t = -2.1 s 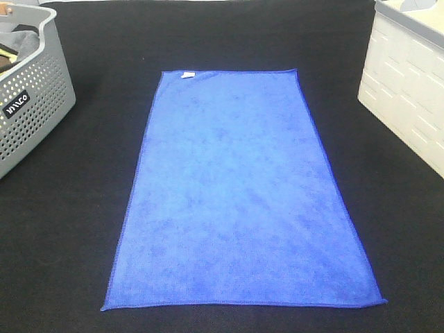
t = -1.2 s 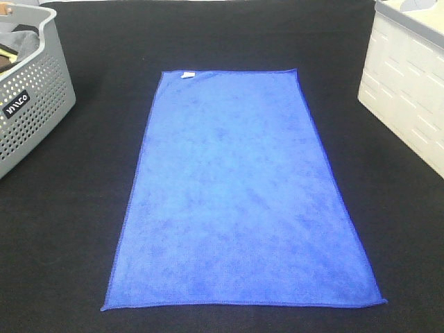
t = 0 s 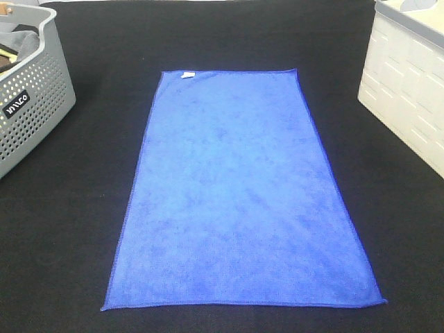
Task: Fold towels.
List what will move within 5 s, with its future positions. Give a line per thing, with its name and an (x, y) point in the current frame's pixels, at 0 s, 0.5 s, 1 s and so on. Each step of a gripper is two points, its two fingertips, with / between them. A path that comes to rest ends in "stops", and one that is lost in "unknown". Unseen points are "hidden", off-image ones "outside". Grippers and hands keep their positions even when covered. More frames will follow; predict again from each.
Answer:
left gripper: outside outside outside outside outside outside (55, 216)/(15, 246) (93, 235)/(58, 265) (130, 243)/(102, 267) (137, 248)/(121, 262) (125, 255)/(123, 259)
right gripper: outside outside outside outside outside outside (382, 238)/(434, 259) (355, 246)/(405, 265) (333, 247)/(377, 266) (332, 249)/(359, 262) (344, 255)/(348, 257)

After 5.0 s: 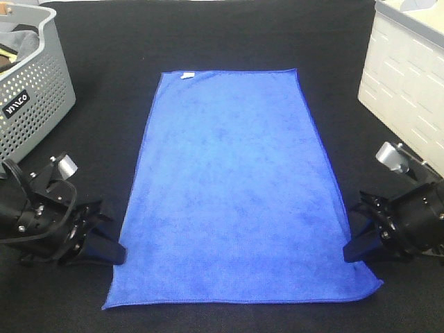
blue towel: (237, 195) (233, 190) (229, 175) (226, 160) (226, 150) (226, 141) (227, 133) stops
left gripper: (125, 255)/(123, 259) (107, 239)/(104, 242) (105, 195)/(103, 199) (103, 151)/(101, 155) (124, 126)/(120, 130) (146, 102)/(141, 106) (166, 81)/(157, 86) (173, 82)/(146, 89) (155, 119)/(125, 128) (145, 147)/(113, 159) (147, 150)/(125, 157)
right gripper: (344, 255)/(348, 257) (352, 238)/(356, 241) (347, 189)/(351, 192) (342, 140)/(345, 143) (329, 122)/(333, 125) (316, 107)/(321, 110) (304, 91)/(313, 95) (291, 76)/(325, 88) (293, 94)/(327, 114) (290, 124)/(326, 143) (286, 141)/(314, 152)

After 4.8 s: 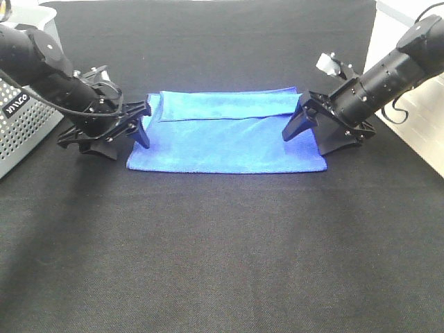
blue towel: (227, 133) (226, 133) (216, 137) (210, 163) (207, 165) (206, 149) (208, 142) (209, 142) (209, 142) (209, 142) (214, 143)
left gripper: (148, 146)/(116, 158) (143, 155)/(136, 157) (126, 164)/(121, 166) (100, 185)/(96, 187) (93, 177)/(89, 179) (102, 145)/(98, 147) (122, 132)/(117, 134) (141, 130)/(109, 142) (133, 137)/(96, 149) (139, 139)/(101, 154) (137, 144)/(128, 148)
right gripper: (284, 138)/(320, 153) (288, 145)/(305, 149) (293, 152)/(298, 153) (303, 183)/(308, 184) (305, 176)/(310, 178) (300, 140)/(305, 142) (291, 128)/(296, 129) (282, 126)/(311, 133) (290, 119)/(327, 132) (291, 119)/(330, 132) (291, 119)/(330, 131)

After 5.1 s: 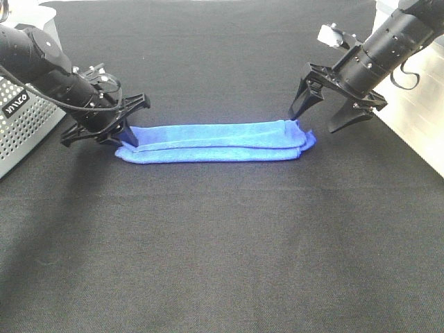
blue towel: (215, 143) (192, 135) (190, 132) (211, 139) (218, 143) stops
left gripper: (137, 145)/(132, 147) (118, 106)/(113, 108) (141, 89)/(136, 92) (218, 104)/(203, 111) (245, 89)/(210, 109) (232, 65)/(188, 92) (214, 60)/(171, 86) (196, 55)/(154, 80) (174, 39)/(127, 60) (155, 22)/(103, 37) outside
right gripper: (291, 119)/(330, 131) (291, 119)/(330, 132) (290, 120)/(329, 133) (289, 120)/(327, 135) (281, 113)/(317, 131) (268, 108)/(301, 130) (258, 114)/(291, 136) (248, 119)/(281, 142) (253, 101)/(288, 121) (265, 74)/(304, 91) outside

